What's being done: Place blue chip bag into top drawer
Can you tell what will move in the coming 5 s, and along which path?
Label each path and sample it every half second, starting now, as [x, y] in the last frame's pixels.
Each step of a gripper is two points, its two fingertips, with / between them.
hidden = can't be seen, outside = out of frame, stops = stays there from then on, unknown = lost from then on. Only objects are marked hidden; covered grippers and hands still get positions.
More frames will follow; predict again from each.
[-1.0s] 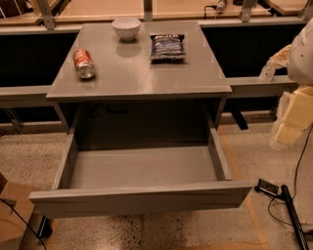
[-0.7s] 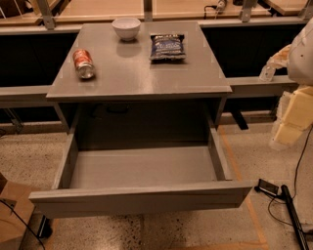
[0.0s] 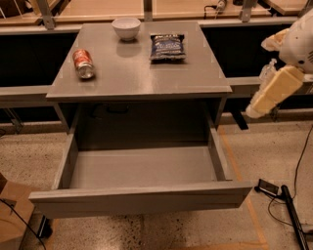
blue chip bag: [167, 47] [167, 47] [167, 47] [167, 47] [167, 47] [167, 47] [167, 47] [167, 47] [167, 47] [163, 46] [159, 44]
robot gripper with yellow fingers: [251, 113]/[254, 101] [240, 91]/[245, 78] [232, 92]/[238, 80] [206, 73]/[212, 63] [182, 56]/[190, 47] [180, 56]/[187, 47] [173, 57]/[180, 48] [162, 58]/[170, 50] [152, 60]/[160, 51] [144, 55]/[156, 47] [141, 49]/[152, 42]

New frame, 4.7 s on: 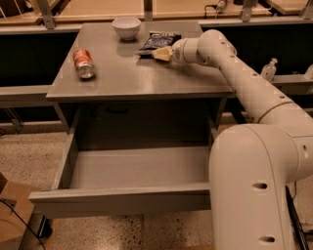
blue chip bag: [159, 45] [159, 43] [160, 37] [167, 32] [167, 27] [168, 24] [173, 50] [173, 92] [168, 129] [167, 153] [174, 171]
robot gripper with yellow fingers: [139, 53]/[153, 45] [142, 46]/[151, 40] [146, 36]/[152, 32] [152, 31]/[157, 27] [151, 27]/[157, 22] [152, 26]/[157, 20] [157, 53]/[161, 45] [155, 96]/[161, 88] [149, 132]/[156, 125] [148, 153]/[154, 147] [155, 164]/[156, 157]

